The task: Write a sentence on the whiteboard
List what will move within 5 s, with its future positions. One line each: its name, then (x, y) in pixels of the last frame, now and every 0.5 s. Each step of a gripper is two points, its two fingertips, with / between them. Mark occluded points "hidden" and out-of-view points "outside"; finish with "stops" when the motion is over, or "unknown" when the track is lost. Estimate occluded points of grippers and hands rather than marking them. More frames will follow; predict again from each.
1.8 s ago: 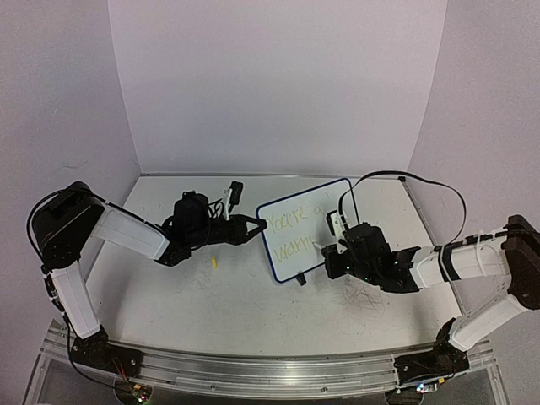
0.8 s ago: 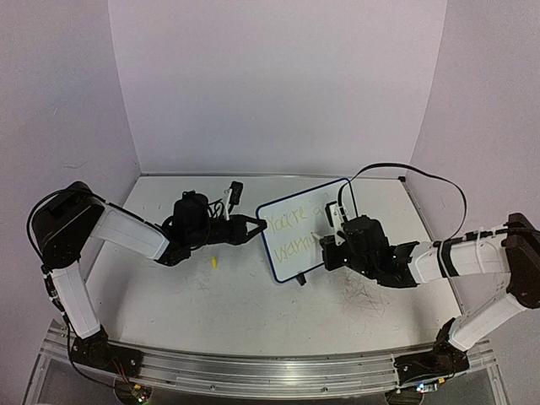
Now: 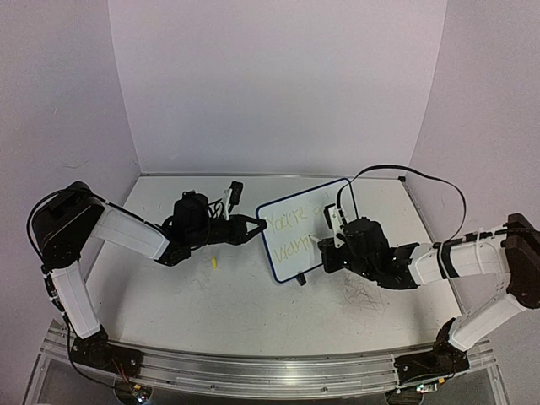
white marker pen: (321, 244) (323, 242) (325, 241) (326, 240) (328, 240) (329, 245) (329, 248) (329, 247) (328, 244) (327, 239) (332, 237)
right gripper: (319, 241)/(318, 246) (321, 240)/(321, 245) (323, 238)/(322, 243) (325, 237)/(324, 242) (326, 238)/(325, 243) (327, 243)/(326, 248) (327, 246)/(327, 251) (327, 245)/(326, 250) (326, 242)/(325, 247) (325, 238)/(324, 243) (330, 235)/(329, 240)

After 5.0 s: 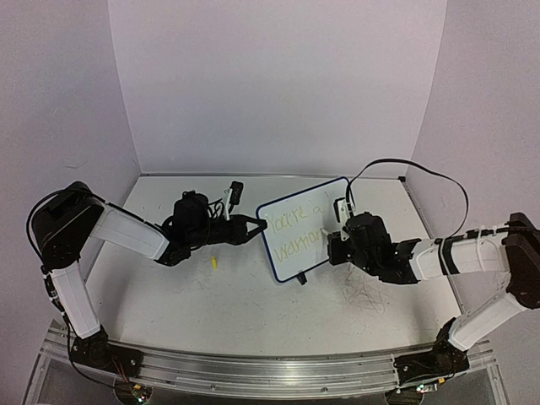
white marker pen: (331, 237) (343, 236) (342, 236) (341, 236) (339, 236) (338, 235) (337, 233) (335, 234) stops
right gripper: (329, 235)/(328, 240) (341, 234)/(340, 239) (340, 234)/(339, 239) (339, 235)/(338, 240) (338, 234)/(337, 239) stops

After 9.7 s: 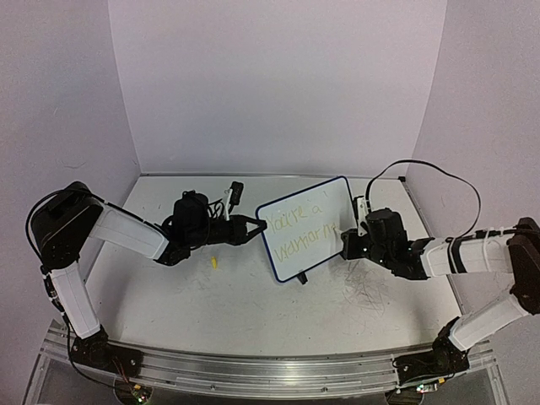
white marker pen: (343, 235) (345, 231) (346, 228) (348, 233) (347, 229) (346, 226) (349, 232) (349, 228) (348, 225) (354, 230) (358, 225)
right gripper: (342, 233)/(341, 238) (343, 229)/(342, 234) (344, 225)/(343, 230) (346, 231)/(345, 236) (345, 226)/(345, 231) (345, 223)/(344, 228) (347, 229)/(346, 234) (347, 226)/(347, 231) (346, 223)/(345, 228) (352, 227)/(352, 232) (356, 222)/(355, 227)

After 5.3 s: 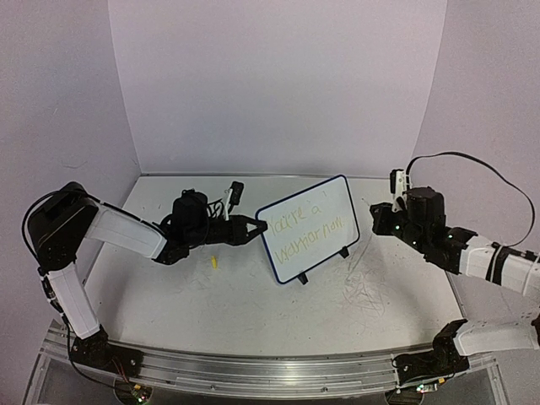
white marker pen: (373, 208) (366, 214) (359, 220) (366, 222) (350, 231) (278, 231) (261, 225) (253, 219) (249, 215) (242, 214) (236, 216)
yellow marker cap: (214, 262) (214, 262) (214, 262) hidden (201, 203) (202, 206) (201, 207) (201, 207) (202, 208) stops
left gripper: (267, 224)/(267, 228) (244, 235)/(244, 240) (221, 247)/(221, 253) (217, 262)/(215, 267) (209, 212)/(208, 217) (206, 201)/(206, 207) (205, 200)/(205, 208) (205, 200)/(205, 208) (206, 201)/(206, 208) (208, 200)/(208, 207) (213, 201)/(213, 208)
right gripper: (371, 205)/(370, 210) (364, 212)/(363, 216) (357, 219)/(356, 223) (364, 220)/(363, 225) (348, 228)/(347, 234) (275, 226)/(275, 234) (258, 220)/(258, 228) (250, 213)/(250, 222) (247, 210)/(247, 219) (237, 209)/(237, 217) (229, 211)/(229, 220)

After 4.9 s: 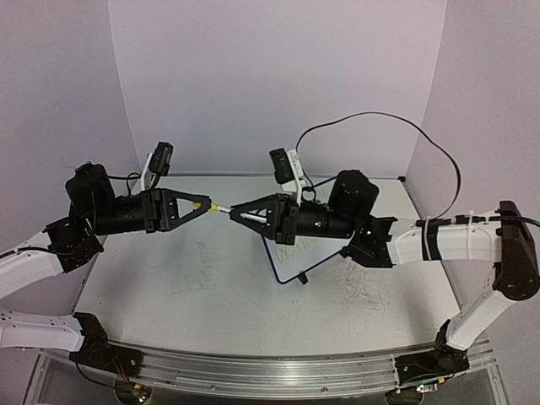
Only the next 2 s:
white marker pen: (237, 213) (233, 227) (228, 241) (252, 303) (237, 308)
yellow marker cap: (205, 206) (204, 222) (203, 239) (232, 303) (220, 304)
left gripper: (210, 199)/(210, 207) (220, 207)/(220, 213) (229, 214)/(229, 219) (212, 214)/(213, 219) (184, 198)/(186, 203)
right gripper: (230, 208)/(229, 216) (227, 222)/(226, 230) (223, 236)/(222, 244) (247, 298)/(246, 306) (233, 303)/(231, 308)

